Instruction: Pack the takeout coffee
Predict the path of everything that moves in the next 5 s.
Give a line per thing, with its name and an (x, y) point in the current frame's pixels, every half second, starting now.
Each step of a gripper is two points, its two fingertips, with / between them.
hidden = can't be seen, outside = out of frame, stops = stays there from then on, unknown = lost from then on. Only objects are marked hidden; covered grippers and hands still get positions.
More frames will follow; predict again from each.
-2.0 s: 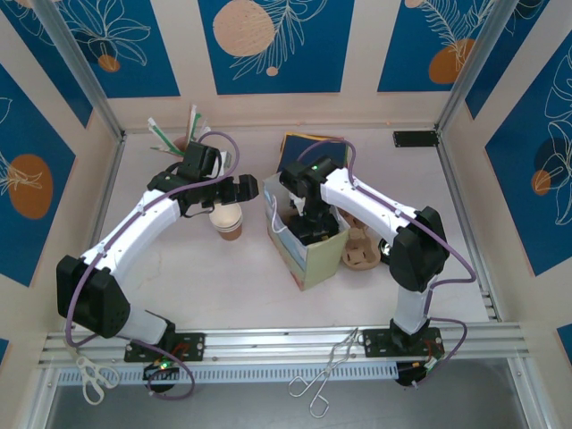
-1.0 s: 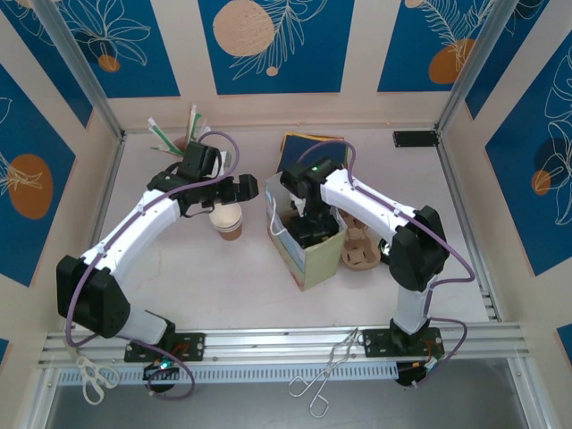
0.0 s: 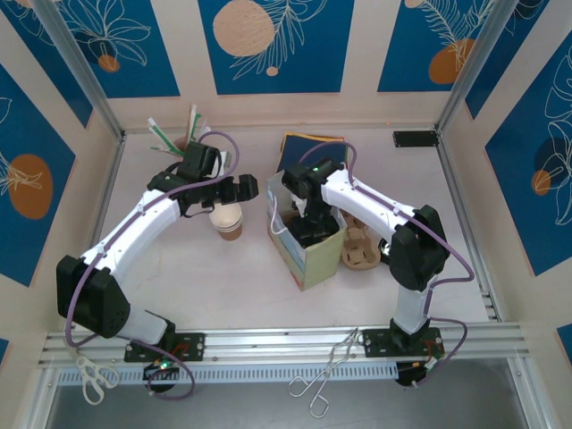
robot's left gripper: (224, 196)/(253, 190) (224, 196)/(253, 190) (224, 196)/(253, 190) (224, 196)/(253, 190) (224, 196)/(253, 190) (224, 196)/(253, 190) (223, 197)/(252, 191) (222, 196)/(251, 190) (216, 202)/(246, 197) (213, 211)/(243, 206) (214, 211)/(244, 206)

